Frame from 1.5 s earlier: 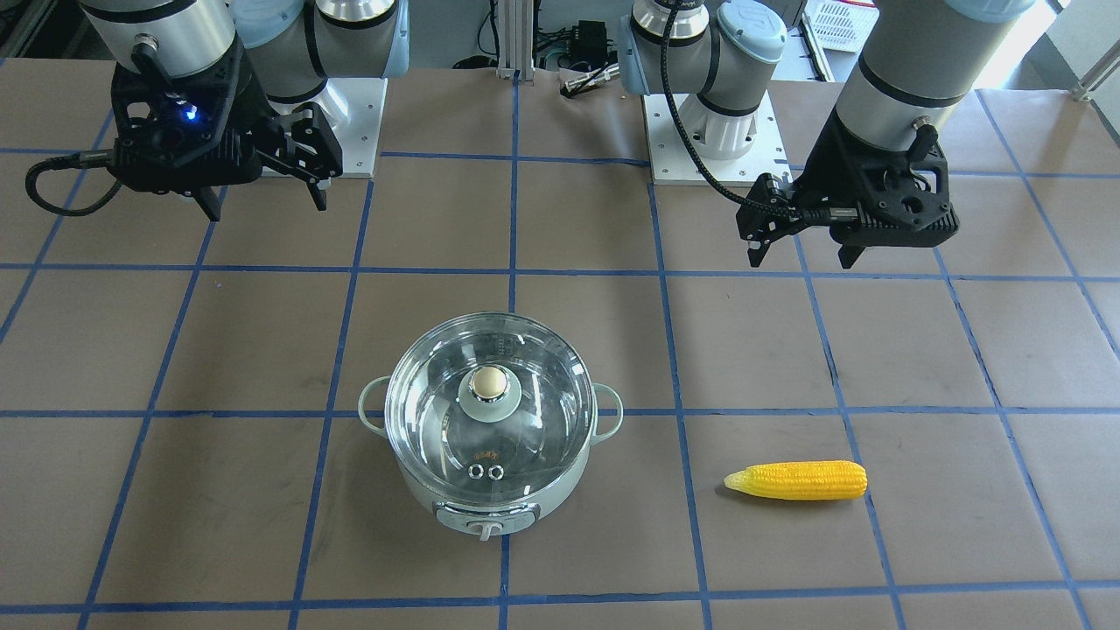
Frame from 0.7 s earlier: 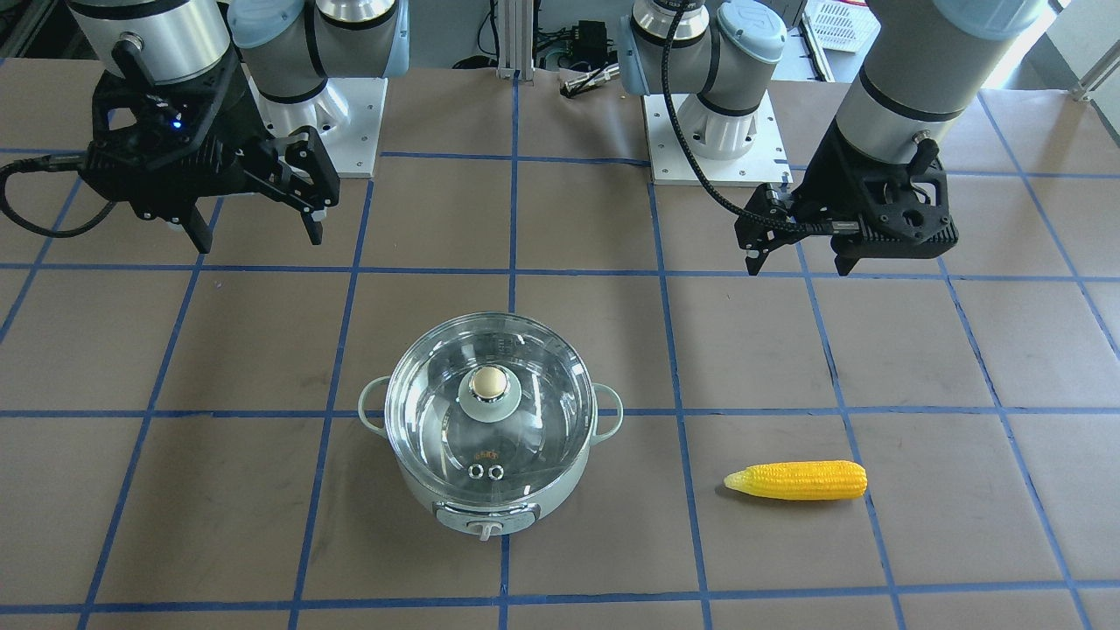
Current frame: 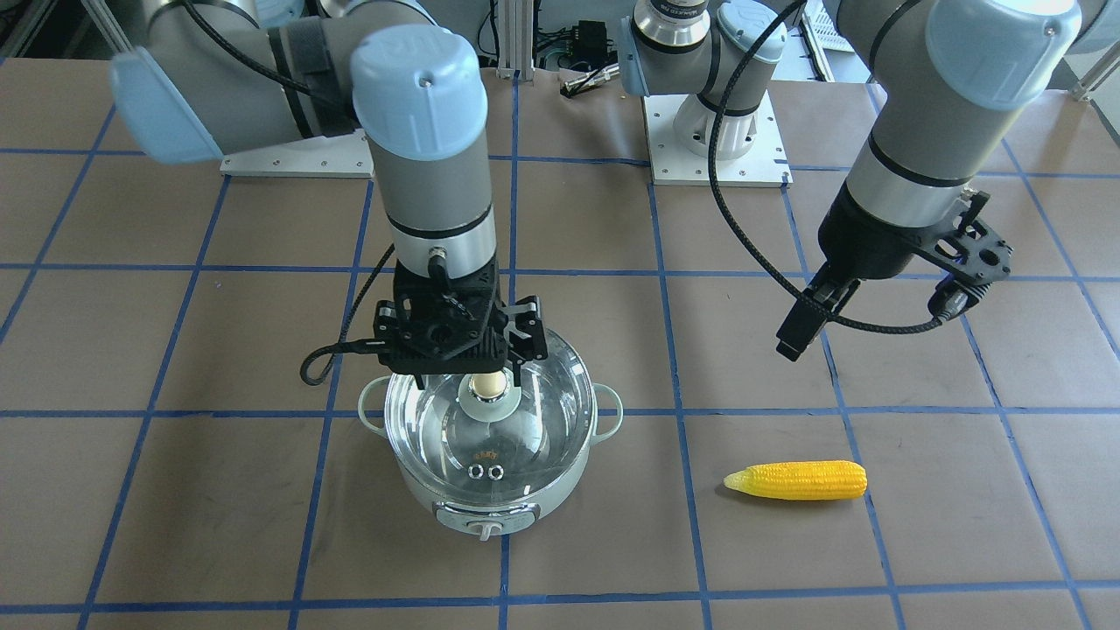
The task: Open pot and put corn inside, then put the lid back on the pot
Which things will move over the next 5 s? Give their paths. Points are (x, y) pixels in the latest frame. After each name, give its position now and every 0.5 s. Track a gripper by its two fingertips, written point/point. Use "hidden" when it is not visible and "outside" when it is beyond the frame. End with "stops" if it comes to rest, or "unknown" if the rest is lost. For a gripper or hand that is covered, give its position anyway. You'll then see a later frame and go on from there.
glass pot lid: (490, 404) (490, 404) (490, 404) (490, 404) (489, 405) (430, 396) (274, 371) (91, 346) (22, 336) (7, 337) (0, 338)
yellow corn cob: (798, 479) (798, 479) (798, 479) (798, 479) (798, 479) (798, 479) (797, 478) (796, 474) (781, 457) (743, 425) (646, 411)
robot's left gripper: (829, 304)/(787, 353) (862, 358)/(851, 423) (856, 395)/(850, 460) (841, 431)/(839, 497) (823, 437)/(822, 501) (814, 441)/(813, 504) (809, 444)/(806, 506) (803, 457)/(801, 493) (838, 448)/(839, 480) (795, 416)/(797, 446) (653, 407)/(649, 433)
robot's right gripper: (513, 381)/(426, 383) (539, 399)/(459, 397) (528, 401)/(451, 398) (514, 403)/(460, 400) (509, 404)/(468, 402) (482, 392)/(438, 390) (289, 359)/(235, 359) (69, 331)/(6, 334) (13, 324)/outside (3, 329)/outside (2, 329)/outside

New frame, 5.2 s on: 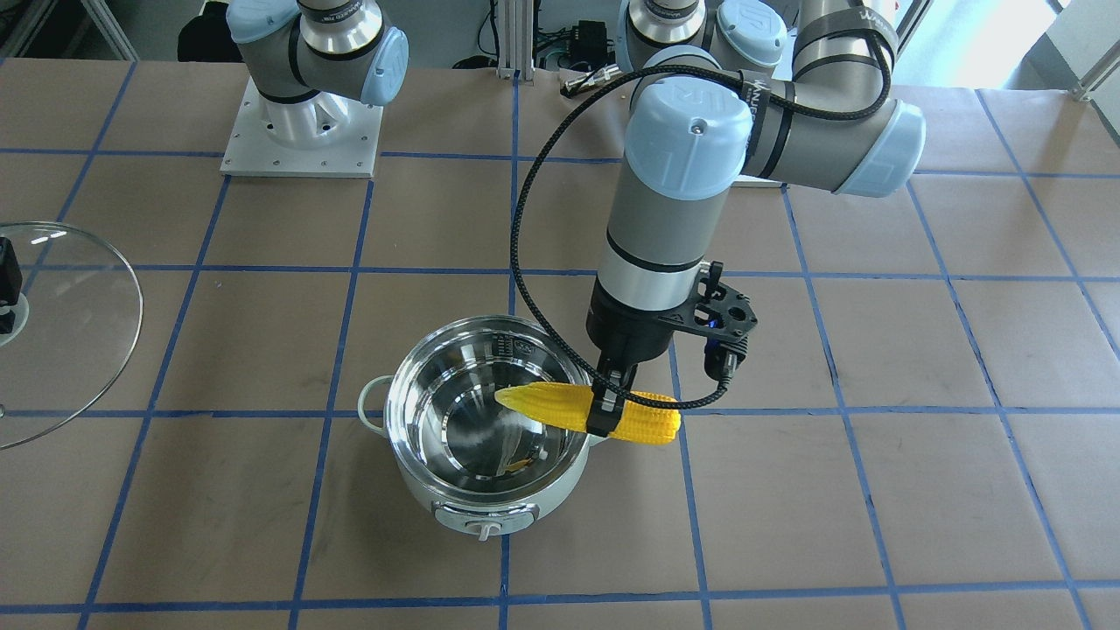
glass pot lid: (0, 338) (0, 337) (0, 336) (0, 336) (0, 336) (100, 357) (214, 382) (310, 393) (400, 400) (485, 406) (486, 405)
yellow corn cob: (590, 411) (526, 409) (482, 412) (485, 428) (488, 443) stops
robot's left gripper: (607, 408)/(601, 432) (522, 398)/(513, 422) (496, 403)/(487, 426) (500, 395)/(487, 430) (504, 382)/(483, 431) (569, 379)/(520, 421) (763, 383)/(697, 415) (857, 328)/(776, 352) (858, 295)/(773, 314) (843, 292)/(759, 309) (824, 295)/(740, 310)
robot's right gripper: (2, 328)/outside (4, 326)/outside (6, 326)/outside (8, 326)/outside (6, 326)/outside (37, 342)/outside (202, 370)/(145, 372) (384, 391)/(335, 391) (469, 396)/(424, 395) (507, 401)/(464, 402) (512, 402)/(470, 402)

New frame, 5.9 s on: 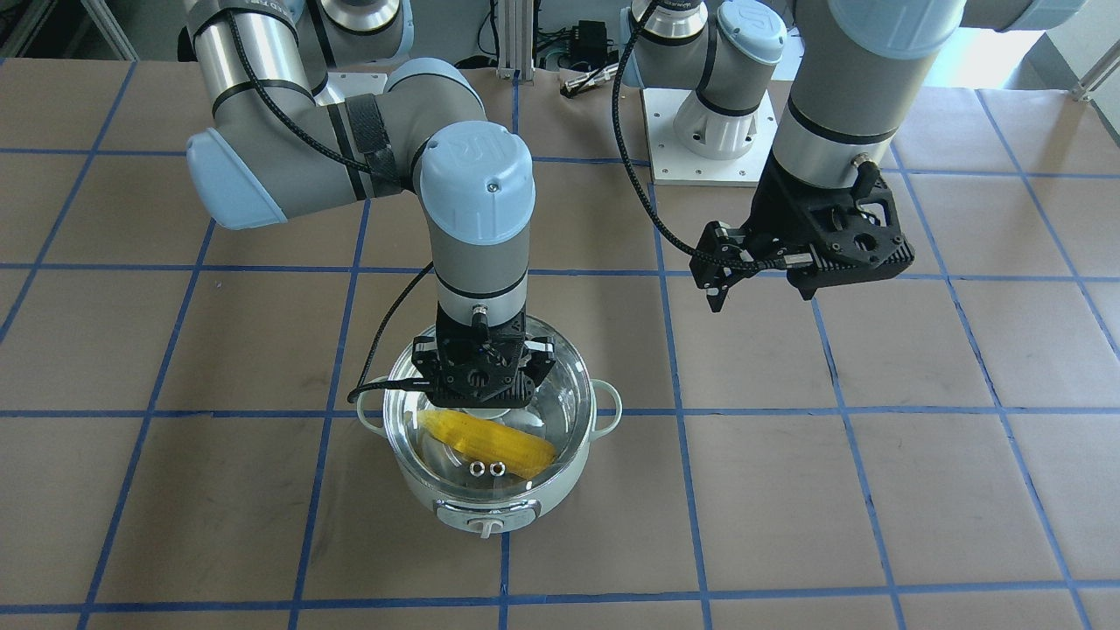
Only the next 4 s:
robot's right gripper: (508, 399)/(467, 399) (509, 400)/(466, 400) (513, 393)/(429, 394) (342, 307)/(239, 311) (279, 260)/(170, 268) (298, 255)/(192, 266) (290, 253)/(185, 258) stops

